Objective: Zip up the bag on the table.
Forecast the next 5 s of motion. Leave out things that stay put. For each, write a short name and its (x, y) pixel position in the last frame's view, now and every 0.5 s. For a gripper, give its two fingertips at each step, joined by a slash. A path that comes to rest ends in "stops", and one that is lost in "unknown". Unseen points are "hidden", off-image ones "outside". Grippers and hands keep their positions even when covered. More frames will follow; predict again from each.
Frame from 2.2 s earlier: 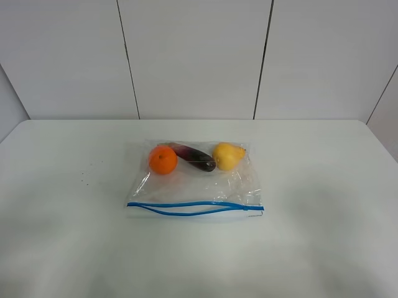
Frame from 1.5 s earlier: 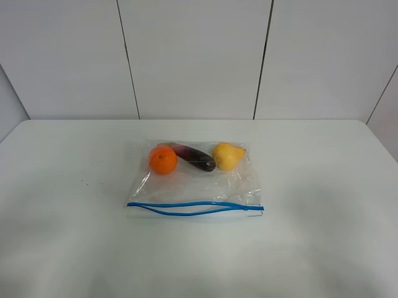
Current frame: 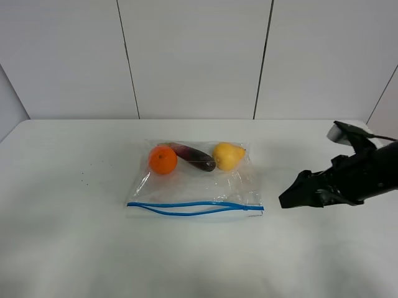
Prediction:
right gripper: (280, 202)/(305, 201) (275, 198)/(297, 201) (269, 193)/(289, 201) (264, 190)/(281, 201) (260, 188)/(276, 200) (247, 190)/(265, 201) (246, 189)/(264, 202) (242, 192)/(261, 202) (245, 195)/(256, 201) (249, 197)/(253, 201) (249, 196)/(252, 200)

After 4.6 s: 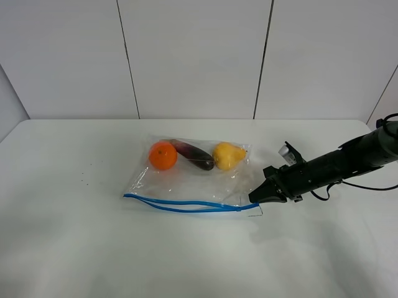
clear zip bag with blue zipper holding fruit: (195, 175) (194, 174) (195, 173) (198, 171) (199, 166) (201, 162) (201, 165) stops
left gripper: outside outside outside outside outside outside outside (6, 106)/(54, 144) (43, 114)/(83, 142) (94, 126)/(124, 140) (137, 136)/(159, 140)
right gripper: (250, 198)/(252, 201) (249, 196)/(252, 199) (253, 191)/(255, 195) (259, 185)/(261, 189) (261, 174)/(263, 179) (263, 163)/(266, 169) (261, 166)/(263, 171) (258, 166)/(261, 172) stops

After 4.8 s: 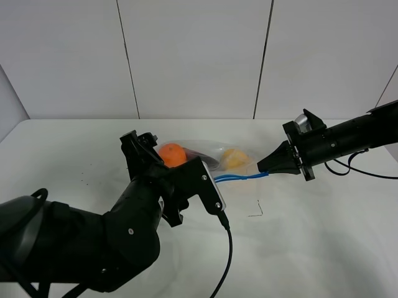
left gripper: (129, 135)/(151, 138) (156, 138)/(176, 142) (188, 139)/(206, 144) (225, 138)/(242, 144) (239, 145)/(252, 152) (243, 152)/(248, 158) (242, 149)/(244, 152) (240, 147)/(242, 149) (237, 146)/(239, 148) (237, 146)/(239, 148) (225, 148)/(227, 150)

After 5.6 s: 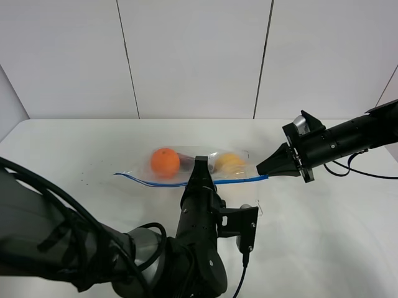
left gripper: (201, 158)/(203, 160) (169, 146)/(171, 148) (150, 149)/(152, 151) (131, 153)/(133, 155) (121, 149)/(123, 151) (118, 148)/(120, 150) (114, 147)/(116, 149) (111, 146)/(113, 148) (110, 145)/(112, 148) (108, 145)/(110, 148) (107, 144)/(109, 146)

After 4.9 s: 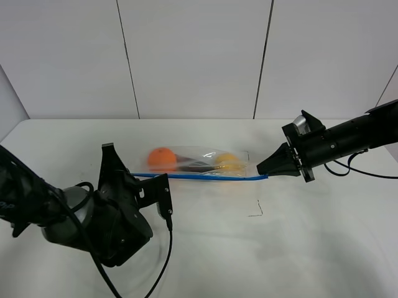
left gripper: (108, 145)/(109, 147) (103, 138)/(106, 140) (95, 129)/(108, 141) (81, 116)/(102, 131) (69, 108)/(90, 117) (60, 106)/(81, 112) (70, 115)/(86, 113) (109, 145)/(111, 125) (52, 126)/(55, 98) outside outside

